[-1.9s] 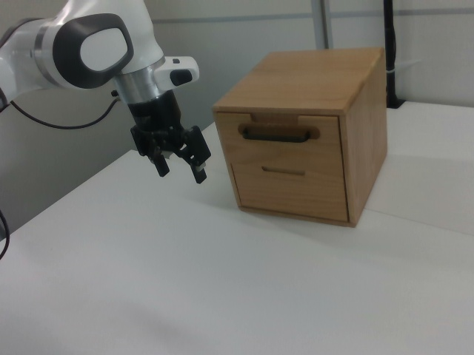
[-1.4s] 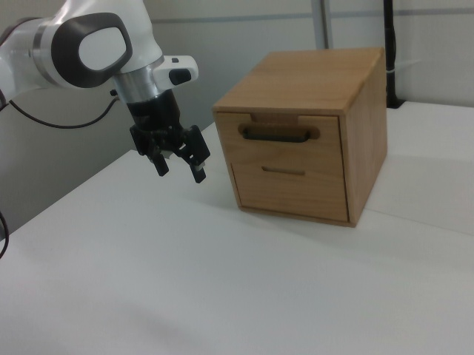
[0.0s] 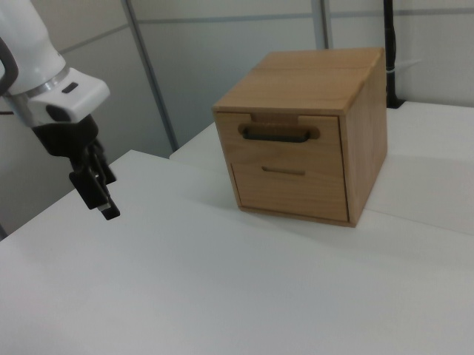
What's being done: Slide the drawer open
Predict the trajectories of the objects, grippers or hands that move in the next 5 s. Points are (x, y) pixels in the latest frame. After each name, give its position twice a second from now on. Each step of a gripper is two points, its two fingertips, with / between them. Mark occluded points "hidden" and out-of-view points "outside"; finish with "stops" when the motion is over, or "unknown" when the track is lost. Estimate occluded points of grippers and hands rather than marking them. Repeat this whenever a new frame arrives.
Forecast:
wooden drawer with black handle: (290, 129) (290, 129) (290, 129) (290, 129) (290, 129) (290, 129) (290, 129) (290, 129) (278, 149) (266, 166) (257, 177)
gripper: (115, 214)/(113, 183) (170, 213)/(189, 172) (245, 194)/(256, 153) (272, 176)/(279, 137) (259, 159)/(262, 123) (261, 153)/(263, 121) (262, 152)/(263, 133) (263, 143)/(263, 136) (251, 157)/(251, 150) (223, 196)/(226, 190) (207, 208)/(210, 202)

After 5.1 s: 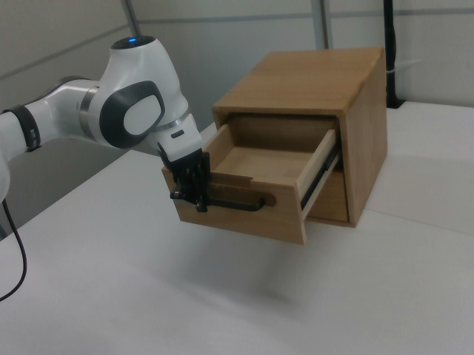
gripper: (205, 210)/(208, 205) (200, 207)/(207, 192) (197, 203)/(197, 176) (194, 209)/(173, 194) (203, 205)/(171, 198) (202, 202)/(168, 197) (198, 195)/(165, 190) (199, 196)/(166, 191) (203, 203)/(170, 197) stops

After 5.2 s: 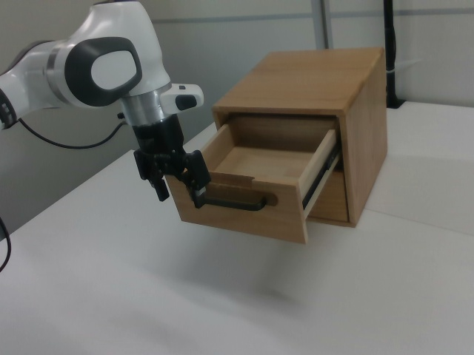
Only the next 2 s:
gripper: (201, 205)/(168, 199) (200, 205)/(167, 199) (200, 205)/(167, 199) (200, 202)/(167, 197) (200, 196)/(167, 190)

